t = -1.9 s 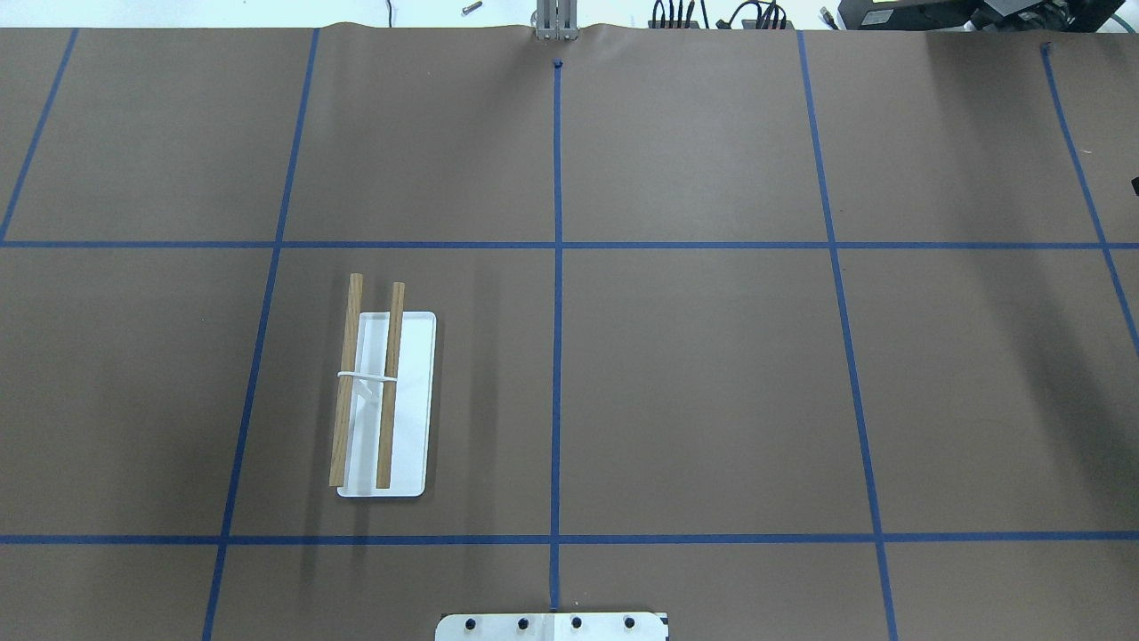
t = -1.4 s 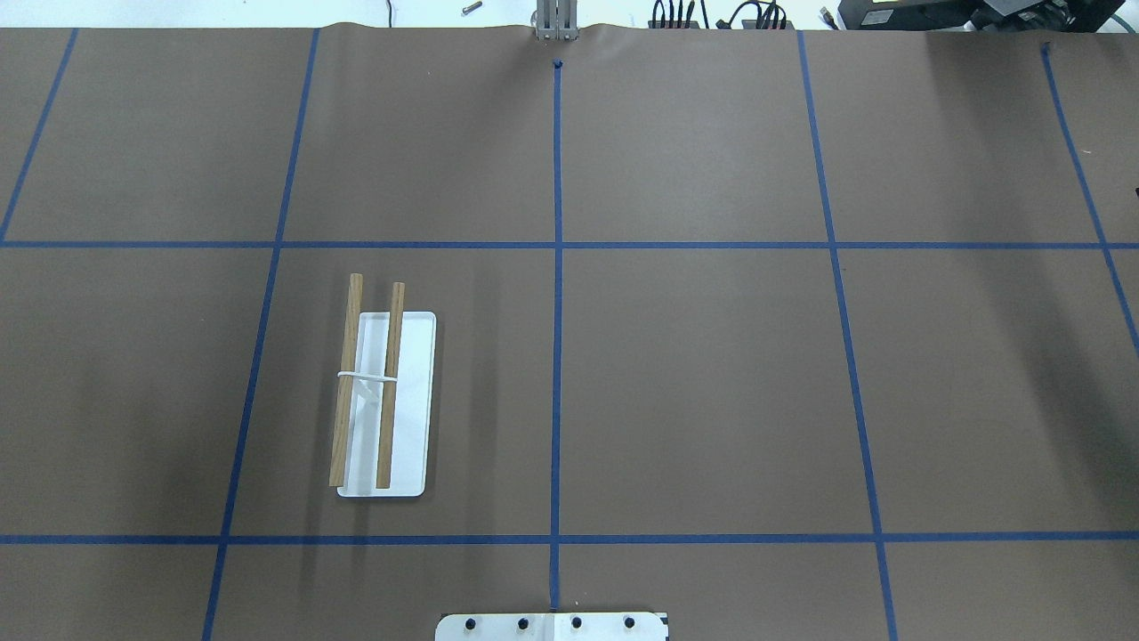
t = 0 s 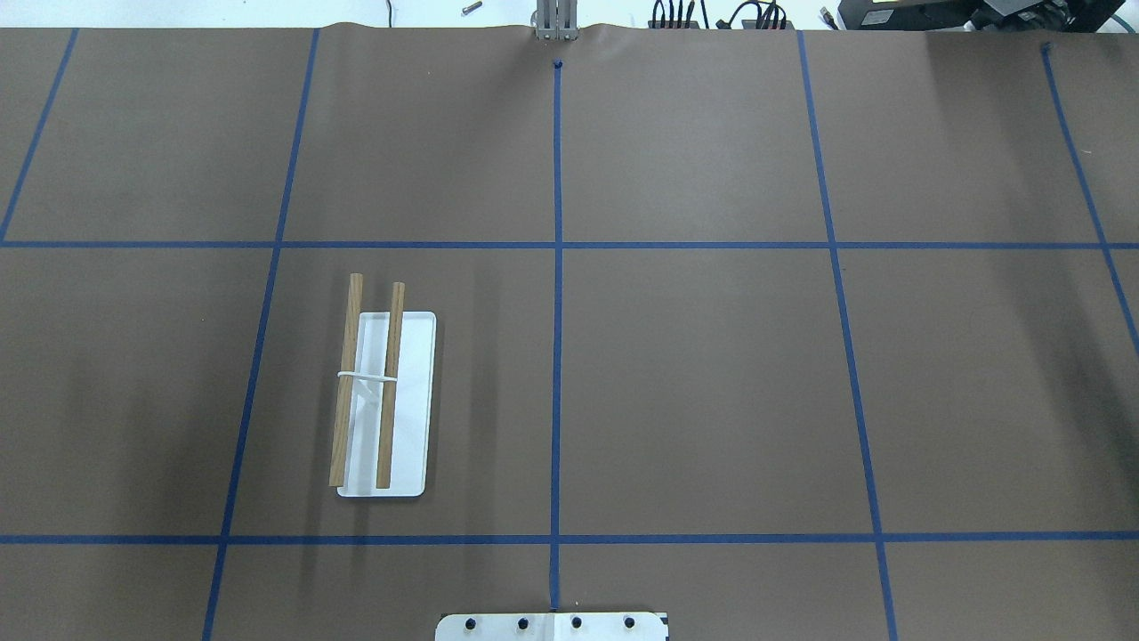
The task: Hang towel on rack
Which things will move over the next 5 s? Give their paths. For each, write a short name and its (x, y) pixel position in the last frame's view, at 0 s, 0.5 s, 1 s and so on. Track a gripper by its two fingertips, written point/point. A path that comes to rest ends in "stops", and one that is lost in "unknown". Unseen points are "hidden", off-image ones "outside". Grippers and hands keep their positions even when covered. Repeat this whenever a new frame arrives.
blue towel: hidden hidden hidden hidden hidden hidden hidden (1135, 221) (1046, 172) (900, 158) (799, 164)
robot's right gripper: outside outside outside outside outside outside outside outside (1106, 114)/(1107, 115) (964, 86)/(965, 87) (800, 110)/(801, 111)

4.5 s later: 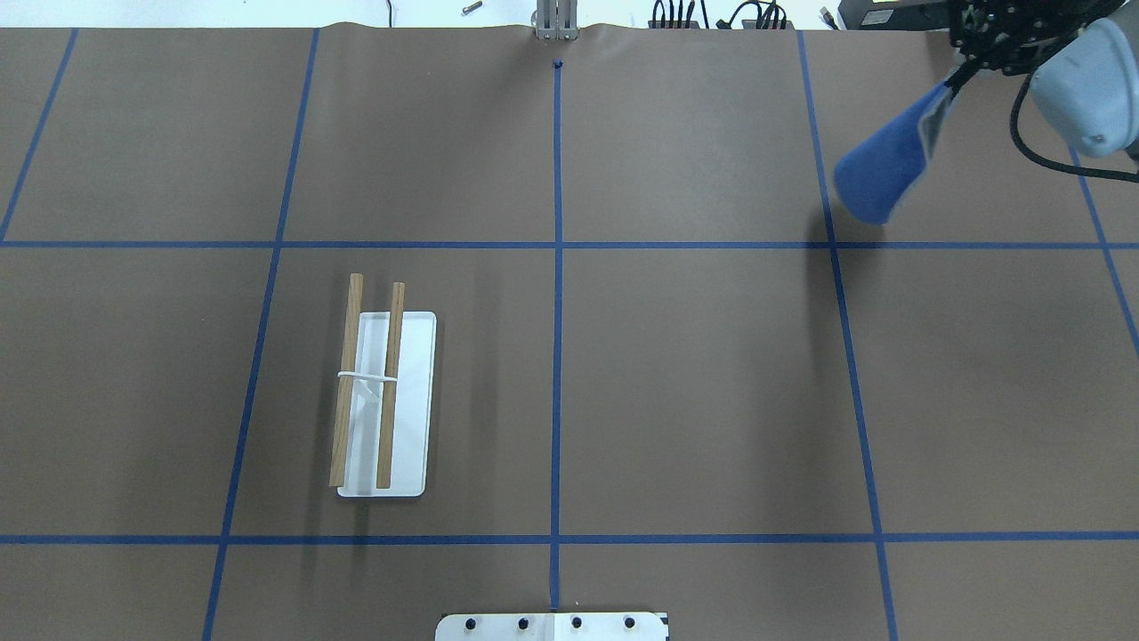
blue towel: (892, 157) (793, 165) (695, 173) (596, 181) (521, 171) (450, 160) (437, 154) (425, 149) (426, 120) (444, 138) (440, 128)
robot's left gripper: outside outside (87, 130)/(138, 95) (185, 171)/(234, 127) (258, 200)/(303, 134) (316, 211)/(354, 134) (359, 225)/(393, 146) (374, 232)/(407, 152) (371, 214)/(393, 125) (364, 176)/(372, 81) (368, 169)/(369, 73)
robot's right gripper: (954, 86)/(955, 87) (790, 111)/(791, 112) (666, 111)/(667, 112) (553, 109)/(554, 109) (471, 89)/(472, 90) (415, 76)/(416, 77) (381, 64)/(382, 65) (370, 42)/(371, 43) (385, 19)/(386, 19) (412, 35)/(412, 36) (407, 30)/(408, 31)

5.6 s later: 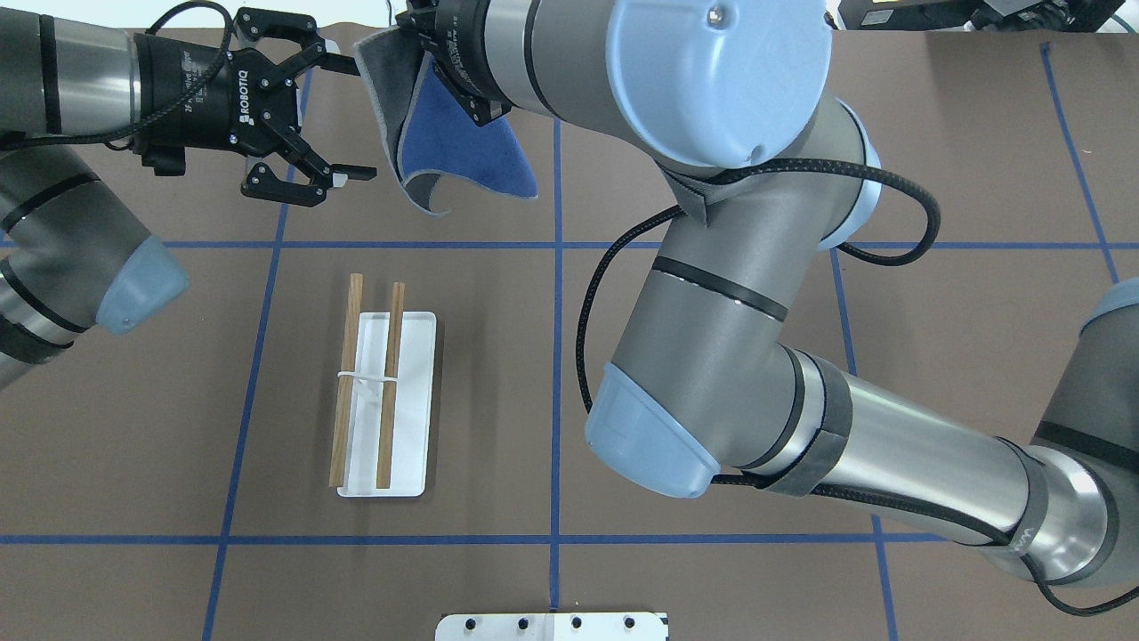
blue towel: (443, 123) (431, 127) (424, 131) (431, 146) (425, 167) (409, 211) (411, 263) (407, 329) (377, 374) (367, 372) (364, 371)
robot's left gripper: (373, 170)/(369, 74) (374, 172)/(370, 76) (378, 168)/(374, 82) (379, 138)/(379, 133) (374, 140)/(374, 139) (382, 144)/(382, 143) (405, 235)/(406, 234) (363, 301)/(364, 300) (319, 350)/(319, 349) (291, 360)/(291, 360) (271, 361)/(271, 361)
robot's right gripper: (407, 20)/(408, 21) (393, 28)/(393, 29) (382, 40)/(382, 41) (399, 51)/(400, 52) (408, 40)/(423, 79) (459, 33)/(498, 137) (532, 86)/(574, 177) (627, 120)/(670, 192) (657, 118)/(702, 185) (678, 108)/(725, 172) (691, 104)/(740, 165)

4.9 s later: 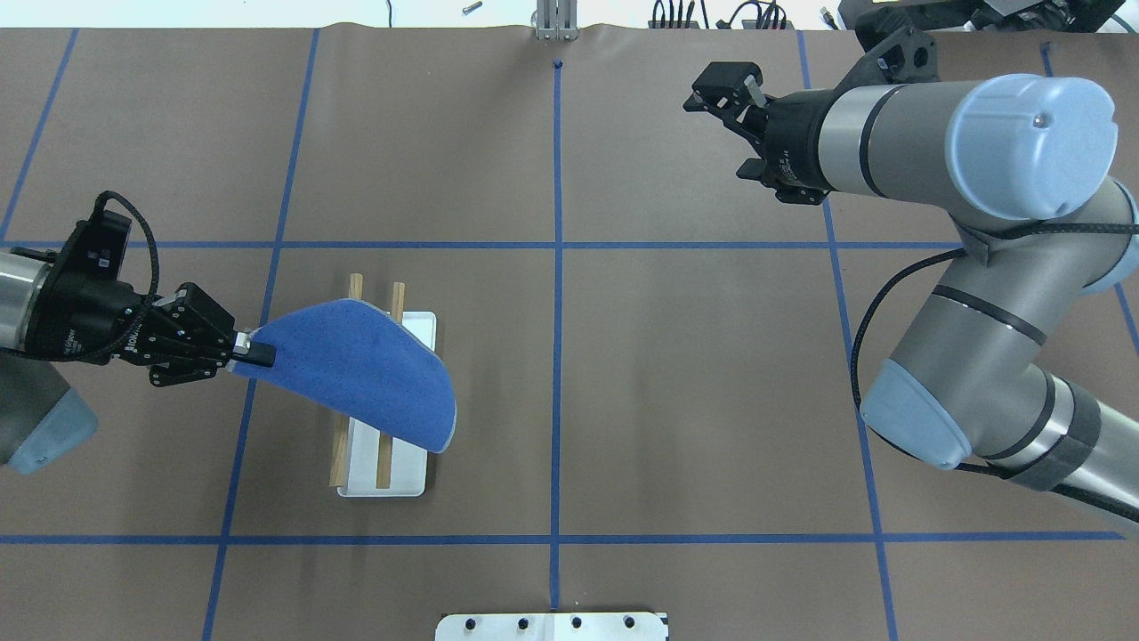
robot's left gripper: (272, 361)/(273, 360) (250, 378)/(263, 354) (198, 373)/(223, 320) (88, 248)/(100, 197) outside outside outside outside outside outside outside
robot's right gripper: (690, 104)/(739, 166) (704, 99)/(752, 160) (721, 85)/(770, 147) (798, 83)/(851, 136) (936, 89)/(995, 127) (1066, 122)/(1131, 143) outside outside outside outside outside

